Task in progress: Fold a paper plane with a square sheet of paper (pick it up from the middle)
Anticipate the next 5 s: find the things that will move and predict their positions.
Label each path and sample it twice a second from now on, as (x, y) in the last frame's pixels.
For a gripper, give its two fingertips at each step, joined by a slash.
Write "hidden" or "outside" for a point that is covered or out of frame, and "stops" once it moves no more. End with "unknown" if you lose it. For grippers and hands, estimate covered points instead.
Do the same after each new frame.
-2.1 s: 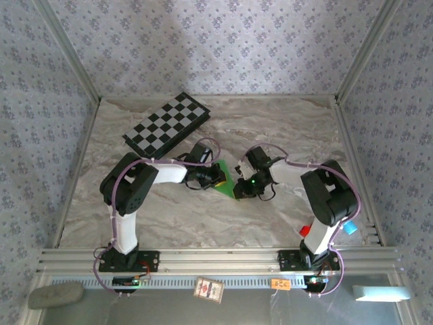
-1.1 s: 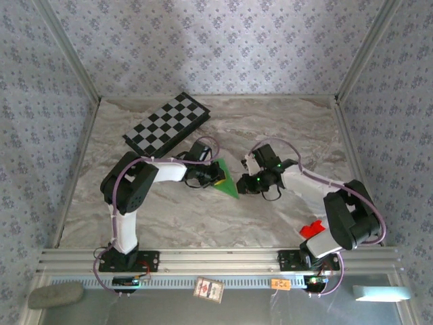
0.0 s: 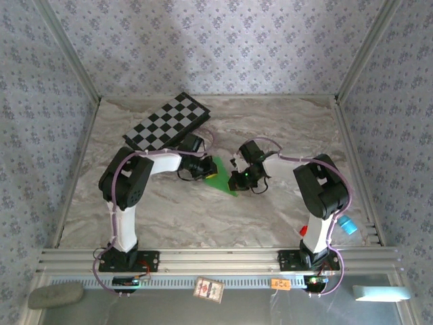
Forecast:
robot's left gripper: (215, 174)/(216, 173) (207, 168)/(208, 167) (194, 159)/(195, 159) (202, 157)/(203, 156) (218, 173)/(219, 172) (219, 174)/(220, 173) (224, 177)/(225, 177) (217, 176)/(218, 176) stops
robot's right gripper: (231, 190)/(232, 190) (231, 190)/(232, 190) (231, 190)/(233, 190) (231, 191)/(233, 191) (228, 182)/(229, 182) (228, 184)/(229, 185) (229, 186)/(230, 186) (229, 185)/(230, 185) (223, 179)/(224, 179) (223, 181)/(223, 181) (231, 189)/(232, 189)

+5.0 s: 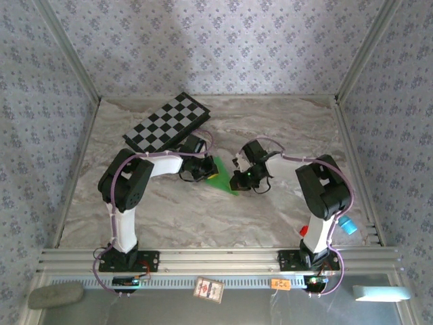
green folded paper: (218, 175) (217, 175) (217, 175) (214, 175) (216, 159) (210, 144) (211, 142) (211, 140) (204, 142) (187, 152) (183, 158)
robot's left gripper: (216, 174)/(217, 174) (206, 165)/(214, 159) (195, 176)/(204, 167) (196, 174)/(203, 165) (202, 165)/(209, 155) (214, 153)/(218, 147) (216, 147)/(218, 144) (217, 146)/(218, 144) (210, 154)/(211, 153) (191, 155)/(192, 155) (188, 165)/(188, 165)
robot's right gripper: (231, 189)/(232, 189) (227, 168)/(232, 169) (218, 164)/(221, 165) (217, 167)/(218, 167) (220, 148)/(220, 148) (217, 135)/(217, 135) (217, 132)/(217, 132) (218, 129)/(219, 133) (239, 124)/(244, 129) (249, 135)/(259, 140) (252, 139)/(262, 143)

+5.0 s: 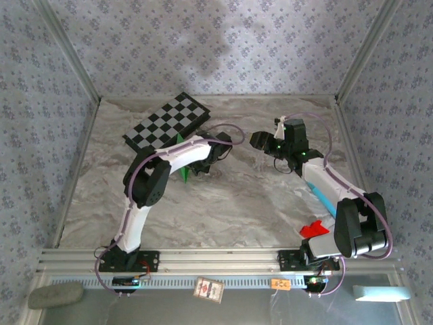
green folded paper: (183, 158) (187, 162) (192, 164) (198, 165) (202, 166) (203, 166) (207, 163) (212, 159) (215, 162) (219, 165) (219, 171)
robot's left gripper: (188, 165)/(188, 165) (190, 170)/(192, 171) (195, 171)/(200, 173) (207, 170)/(218, 171) (178, 163)/(193, 157) (144, 184)/(162, 169) (148, 180)/(165, 165) (165, 178)/(181, 165) (199, 177)/(208, 171) (217, 174)/(220, 172) (216, 180)/(217, 180)
robot's right gripper: (252, 139)/(262, 143) (252, 139)/(262, 144) (252, 140)/(262, 144) (256, 140)/(266, 145) (222, 156)/(233, 156) (192, 174)/(202, 169) (202, 169)/(204, 169) (218, 165)/(220, 165) (226, 173)/(229, 174) stops

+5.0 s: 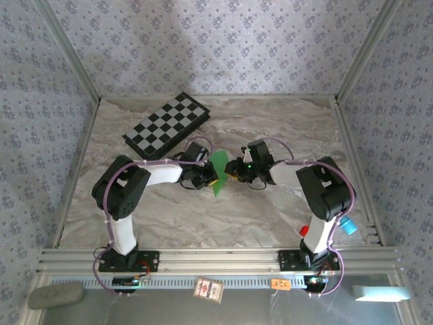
green folded paper: (219, 171) (219, 171) (218, 171) (218, 171) (218, 171) (219, 171) (224, 168) (228, 168) (229, 168) stops
robot's left gripper: (216, 180)/(217, 180) (216, 180)/(216, 180) (216, 180)/(216, 180) (216, 180)/(216, 180) (216, 180)/(216, 180) (216, 180)/(216, 180) (218, 174)/(221, 172) (221, 178)/(222, 177) (221, 179)/(221, 178) (220, 179)/(221, 179) (216, 176)/(221, 173)
robot's right gripper: (225, 171)/(229, 174) (228, 171)/(233, 174) (226, 170)/(230, 172) (228, 170)/(232, 173) (226, 170)/(230, 172) (227, 171)/(227, 171) (234, 168)/(234, 168) (238, 172)/(238, 172) (237, 169)/(240, 173) (237, 171)/(240, 174) (238, 169)/(238, 170)

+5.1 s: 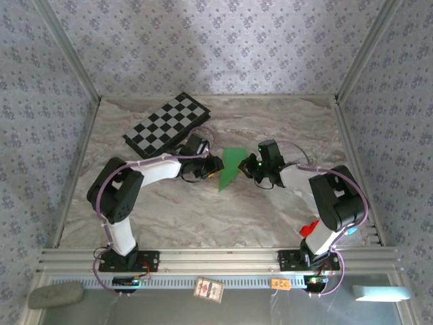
robot's left gripper: (215, 172)/(222, 169) (216, 169)/(230, 174) (224, 169)/(234, 180) (230, 171)/(235, 179) (231, 175)/(234, 179) (230, 179)/(232, 183) (228, 179)/(233, 185) (225, 180)/(230, 187) (224, 181)/(229, 187) (225, 183)/(228, 186) (224, 185)/(226, 187)
robot's right gripper: (239, 168)/(239, 168) (242, 167)/(242, 167) (243, 168)/(243, 168) (243, 169)/(244, 169) (243, 166)/(247, 173) stops

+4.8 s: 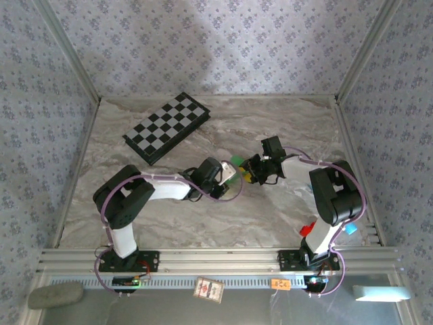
robot's right gripper: (240, 170)/(244, 176) (239, 168)/(244, 177) (238, 176)/(240, 179) (239, 174)/(239, 175) (238, 173)/(238, 173) (237, 172)/(237, 174) (237, 173)/(237, 174) (237, 173)/(237, 174) (235, 169)/(242, 178) (242, 158)/(251, 169) (239, 159)/(245, 164)

